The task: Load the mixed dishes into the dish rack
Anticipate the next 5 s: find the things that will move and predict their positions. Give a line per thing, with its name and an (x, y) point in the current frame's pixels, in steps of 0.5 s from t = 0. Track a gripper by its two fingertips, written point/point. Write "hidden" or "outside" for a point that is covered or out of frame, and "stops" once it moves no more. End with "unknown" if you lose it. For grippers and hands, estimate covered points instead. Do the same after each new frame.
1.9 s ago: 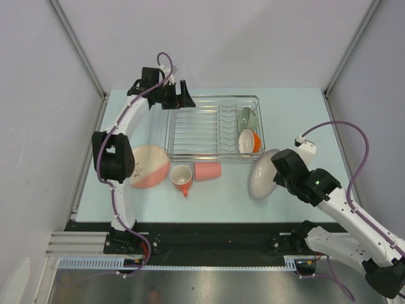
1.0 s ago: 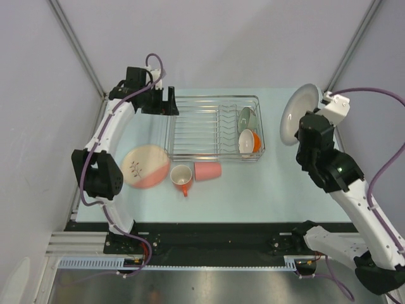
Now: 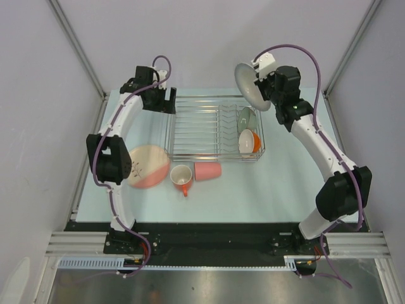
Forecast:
white deep plate: (252, 87) (240, 95) (232, 100) (226, 102) (223, 101) (222, 98) (222, 95) (222, 94) (222, 94) (223, 91) (227, 92)
wire dish rack: (215, 128) (215, 128) (215, 128) (214, 127) (212, 125) (212, 124) (213, 123) (213, 122) (213, 122) (211, 118) (211, 118)
green bowl: (247, 120) (247, 120) (247, 120) (247, 119) (245, 117) (244, 116) stops
orange and white bowl: (249, 142) (249, 142) (249, 142) (249, 141) (247, 139) (247, 138) (248, 136) (248, 134) (248, 134) (244, 132) (244, 134)
robot's left gripper: (156, 110)/(175, 112) (160, 112)/(177, 116) (160, 114)/(177, 118) (161, 111)/(178, 116) (165, 110)/(182, 116) (167, 115)/(182, 124) (167, 115)/(181, 124) (166, 116)/(180, 127) (166, 116)/(180, 126) (164, 115)/(178, 126) (164, 118)/(176, 130)
robot's right gripper: (263, 81)/(263, 81) (244, 89)/(244, 89) (236, 91)/(236, 91) (235, 95)/(235, 95) (230, 93)/(231, 90) (228, 88)/(232, 81) (226, 84)/(232, 77) (226, 83)/(230, 78) (226, 83)/(231, 77) (230, 84)/(230, 83) (233, 84)/(234, 83)

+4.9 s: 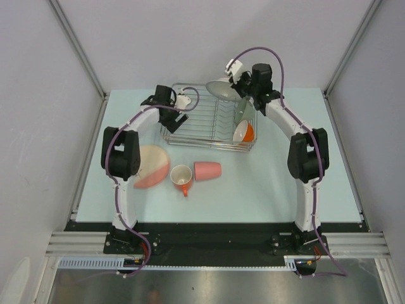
white deep plate: (225, 91) (235, 97) (240, 100) (240, 102) (238, 106) (240, 107) (245, 107) stops
wire dish rack: (211, 117) (215, 125) (219, 129) (220, 130) (223, 131) (225, 131) (229, 131) stops
green bowl: (244, 111) (249, 123) (252, 128) (254, 128) (257, 129) (261, 130) (263, 130) stops
orange and white bowl: (244, 132) (247, 143) (250, 149) (252, 149) (255, 151) (258, 152) stops
robot's left gripper: (164, 117)/(176, 130) (166, 123)/(176, 137) (172, 126)/(178, 141) (172, 127)/(178, 142) (175, 127)/(181, 142) (178, 127)/(184, 142) (183, 122)/(192, 135) (183, 126)/(192, 135) (157, 120)/(169, 127) (119, 159)/(134, 160) (112, 162)/(127, 163)
robot's right gripper: (232, 84)/(233, 83) (241, 88)/(242, 87) (246, 91)/(246, 90) (242, 95)/(243, 95) (233, 102)/(236, 99) (232, 107)/(239, 100) (238, 100)/(257, 90) (266, 112)/(287, 119) (266, 117)/(288, 124) (189, 129)/(210, 122) (153, 153)/(169, 142)

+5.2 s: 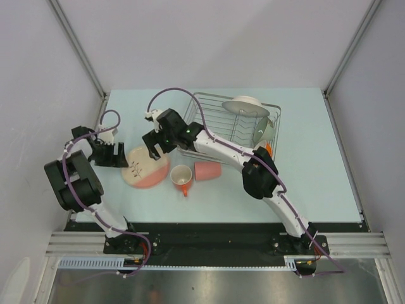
white deep plate: (246, 107) (247, 105) (252, 103) stops
wire dish rack: (230, 131) (230, 127) (232, 124) stops
robot's left gripper: (112, 165)/(127, 166) (113, 165)/(128, 166) (114, 165)/(128, 166) (125, 162)/(137, 164) (129, 162)/(136, 163) (131, 160)/(131, 160) (131, 149)/(131, 149) (134, 150)/(134, 150) (136, 149)/(136, 149) (143, 147)/(143, 147) (143, 145)/(143, 145)
robot's right gripper: (152, 157)/(167, 145) (160, 168)/(175, 157) (172, 169)/(187, 160) (161, 168)/(176, 159) (160, 167)/(172, 159) (167, 164)/(174, 161) (167, 167)/(170, 166) (170, 171)/(171, 171) (172, 171)/(172, 171) (168, 172)/(171, 171) (167, 172)/(170, 171)

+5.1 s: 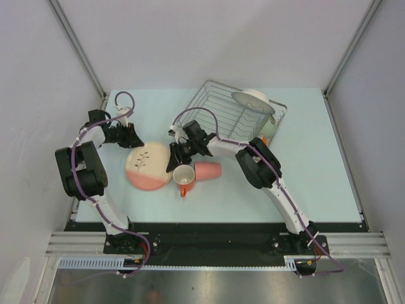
white deep plate: (253, 101) (253, 101) (253, 101) (253, 101) (253, 101) (253, 101) hidden hidden (246, 108) stops
wire dish rack: (233, 122) (233, 122) (233, 122) (233, 122) (233, 122) (233, 122) (233, 122) (232, 124) (228, 132) stops
cream and pink plate: (149, 166) (150, 161) (155, 146) (163, 125) (192, 104) (226, 96) (244, 102) (252, 107) (252, 113) (249, 118) (241, 125)
robot's left gripper: (142, 144)/(145, 144) (137, 145)/(146, 143) (127, 144)/(137, 141) (129, 143)/(140, 141) (151, 116)/(162, 115) (175, 100)/(187, 101) (179, 111)/(193, 113) (177, 126)/(192, 130) (173, 144)/(188, 150) stops
robot's right gripper: (167, 172)/(170, 171) (166, 162)/(167, 162) (170, 142)/(171, 142) (175, 118)/(177, 117) (205, 89)/(207, 88) (241, 92)/(244, 91) (260, 92)/(263, 91) (258, 97)/(262, 95) (258, 105)/(260, 102) (250, 109)/(252, 106) (240, 117)/(241, 113)

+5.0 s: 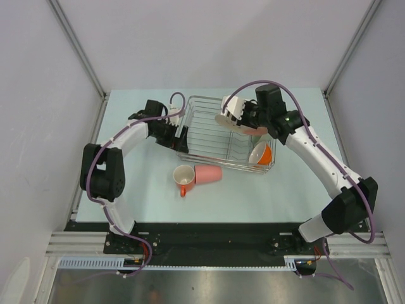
cream and pink plate: (242, 125) (238, 125) (236, 128) (235, 130) (236, 131) stops
robot's left gripper: (173, 147)/(188, 152) (173, 146)/(187, 151) (172, 146)/(187, 151) (172, 146)/(186, 151) (171, 146)/(186, 151) (171, 141)/(185, 147) (173, 132)/(188, 137) (174, 147)/(188, 154) (173, 144)/(187, 154) (149, 126)/(167, 136) (136, 141)/(154, 149)
robot's right gripper: (241, 116)/(242, 113) (238, 118)/(238, 115) (236, 120)/(236, 117) (233, 123)/(234, 120) (234, 133)/(237, 119) (235, 135)/(243, 113) (248, 114)/(270, 100) (251, 111)/(274, 105) (227, 130)/(248, 119) (213, 155)/(233, 142) (193, 164)/(211, 148)

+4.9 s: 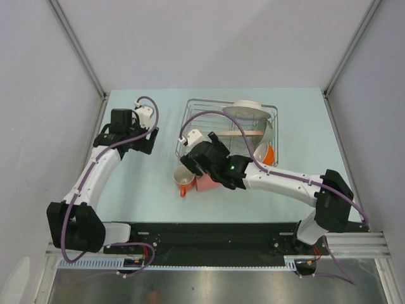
orange mug: (185, 178) (185, 178) (186, 179) (186, 177) (186, 164) (194, 124) (200, 115) (199, 114) (198, 116) (196, 117) (196, 114)
pink cup: (209, 181) (209, 180) (209, 178) (209, 175) stops
robot's left gripper: (135, 138)/(153, 146) (135, 142)/(155, 150) (123, 147)/(143, 149) (123, 148)/(142, 149) (130, 137)/(148, 139) (146, 116)/(158, 119) (173, 99)/(169, 97) (189, 112)/(186, 112) (196, 118)/(196, 118) (200, 120)/(202, 120) (198, 117)/(201, 117)
robot's right gripper: (197, 163)/(215, 148) (172, 168)/(185, 154) (168, 186)/(176, 173) (177, 183)/(184, 173) (179, 176)/(179, 175) (194, 115)/(195, 114) (205, 112)/(205, 112) (204, 111)/(204, 111) (201, 113)/(201, 113) (198, 114)/(198, 114) (204, 112)/(201, 110)

